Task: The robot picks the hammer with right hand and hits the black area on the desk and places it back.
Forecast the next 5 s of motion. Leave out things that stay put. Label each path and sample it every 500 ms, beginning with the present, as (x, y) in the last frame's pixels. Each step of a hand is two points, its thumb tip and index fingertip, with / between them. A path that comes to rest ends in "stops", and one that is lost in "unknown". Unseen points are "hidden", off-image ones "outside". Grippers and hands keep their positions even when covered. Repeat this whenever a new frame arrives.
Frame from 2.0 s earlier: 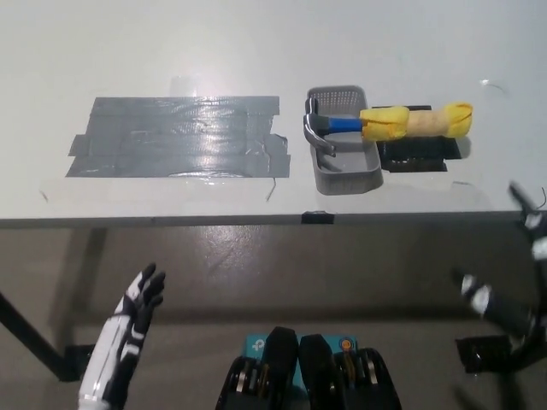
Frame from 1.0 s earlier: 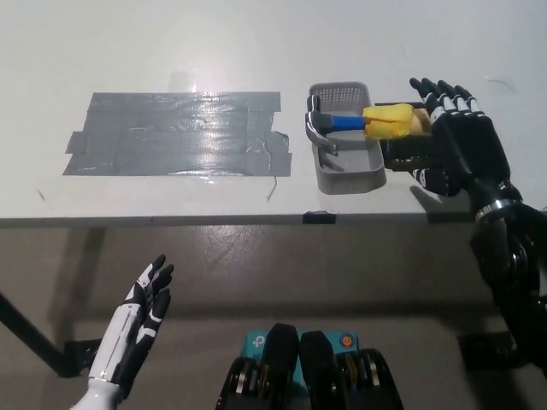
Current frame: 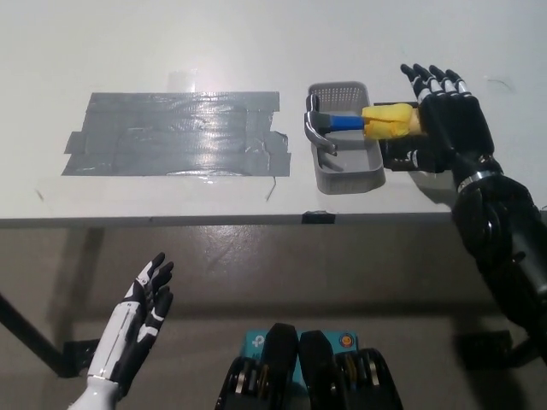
claw hammer with yellow-wrapped handle: (391, 122) (391, 122) (391, 122) (392, 127) (403, 124) (426, 101) (437, 131) (457, 136) (481, 125) (505, 71) (518, 42)
left robot hand: (170, 293)/(162, 253) (169, 291)/(164, 253) (171, 294)/(162, 253) (166, 298)/(160, 256) (163, 297)/(159, 257) (162, 298)/(158, 258) (166, 296)/(158, 258) (169, 298)/(158, 258) (165, 294)/(159, 253) (161, 290)/(158, 249) (156, 287)/(154, 245)
right robot hand: (396, 155)/(403, 67) (387, 153)/(388, 61) (390, 161)/(389, 75) (387, 151)/(382, 87) (398, 146)/(393, 97) (419, 132)/(415, 58) (426, 158)/(427, 107) (446, 163)/(444, 118) (475, 159)/(459, 132) (507, 114)/(485, 100) (524, 90)/(499, 72)

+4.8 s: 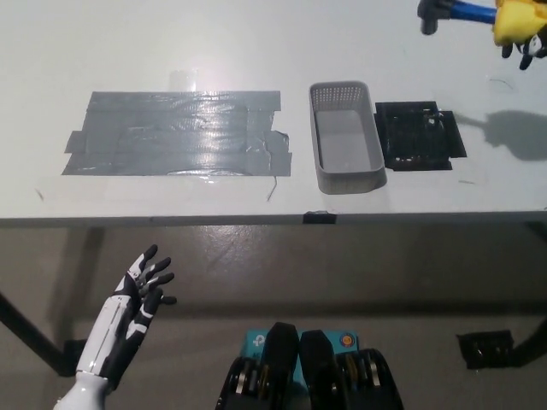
claw hammer with yellow-wrapped handle: (518, 19) (517, 77) (512, 118) (514, 51) (507, 75) (494, 142) (484, 116) (499, 31) (499, 97) (485, 121) (472, 126)
left robot hand: (159, 289)/(156, 246) (151, 284)/(151, 243) (154, 288)/(151, 242) (152, 288)/(151, 242) (150, 286)/(149, 238) (146, 285)/(144, 237) (144, 288)/(140, 239) stops
right robot hand: (522, 67)/(505, 56) (526, 123)/(490, 96) (519, 161)/(485, 141) (512, 102)/(478, 78) (511, 129)/(478, 105) (505, 182)/(486, 161) (497, 151)/(475, 136) (506, 79)/(473, 59) (493, 105)/(490, 76) (481, 83)/(506, 45) (473, 40)/(528, 2)

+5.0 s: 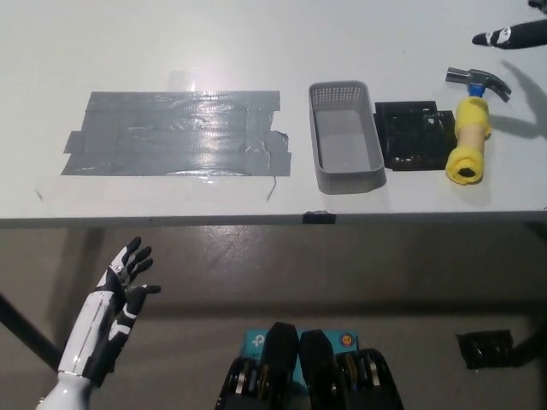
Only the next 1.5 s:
left robot hand: (143, 288)/(138, 238) (131, 286)/(140, 240) (137, 293)/(148, 252) (135, 295)/(150, 253)
right robot hand: (473, 40)/(528, 2) (437, 191)/(475, 117) (385, 370)/(422, 279) (373, 369)/(410, 269)

